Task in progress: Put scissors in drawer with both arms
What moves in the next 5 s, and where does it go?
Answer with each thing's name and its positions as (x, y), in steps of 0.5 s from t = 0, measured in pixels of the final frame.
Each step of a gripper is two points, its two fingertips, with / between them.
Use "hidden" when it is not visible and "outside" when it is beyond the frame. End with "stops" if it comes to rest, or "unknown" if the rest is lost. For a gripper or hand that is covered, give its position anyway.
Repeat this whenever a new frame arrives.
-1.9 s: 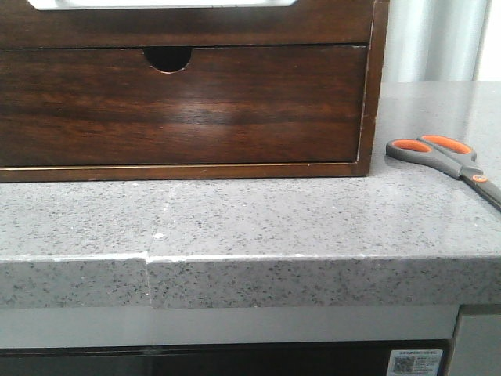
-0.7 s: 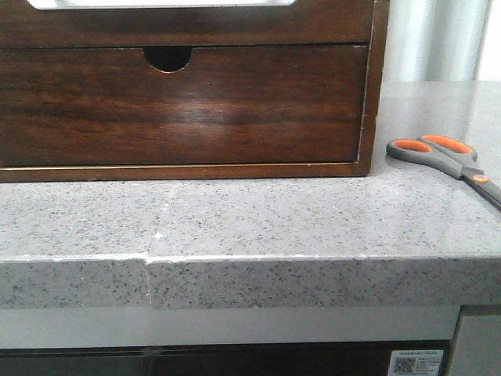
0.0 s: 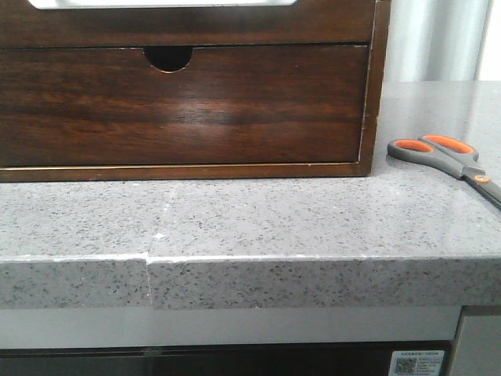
wooden drawer with white handle: (185, 22) (185, 22) (185, 22) (185, 22) (185, 22) (185, 22) (185, 22) (185, 22) (185, 22) (189, 21) (196, 20)
left gripper: outside outside outside outside outside outside (41, 0)/(33, 5) (100, 36)/(91, 45) (96, 2)/(89, 9) (75, 1)/(67, 5) (63, 0)/(53, 3)

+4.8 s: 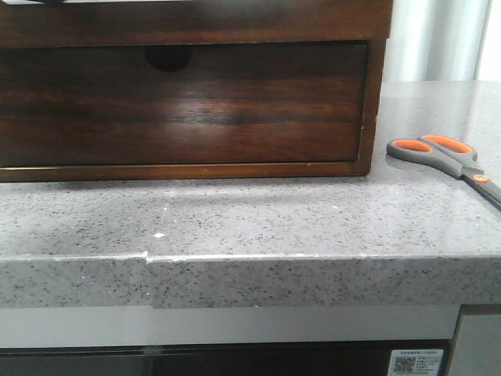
grey and orange scissors: (449, 162) (449, 162) (449, 162) (449, 162) (449, 162) (449, 162) (449, 162) (449, 162) (449, 162) (449, 161) (453, 108)
wooden drawer with white handle: (192, 20) (203, 20) (212, 23) (218, 28) (218, 33) stops
right gripper: outside outside outside outside outside outside outside outside (455, 186)/(499, 182) (475, 188)/(497, 183) (488, 137)/(499, 134)

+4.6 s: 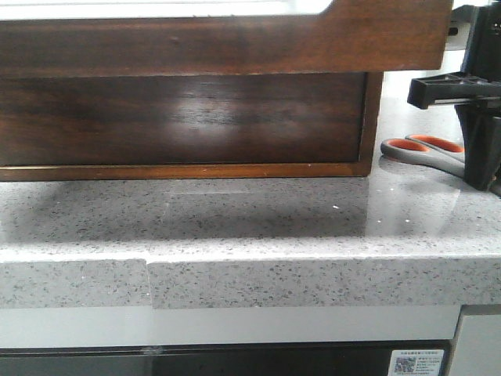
grey and orange scissors: (449, 161) (454, 95) hidden hidden hidden hidden hidden hidden hidden hidden hidden
right gripper: (479, 188)/(496, 183) (491, 125)/(499, 122) outside outside outside outside outside outside outside outside outside

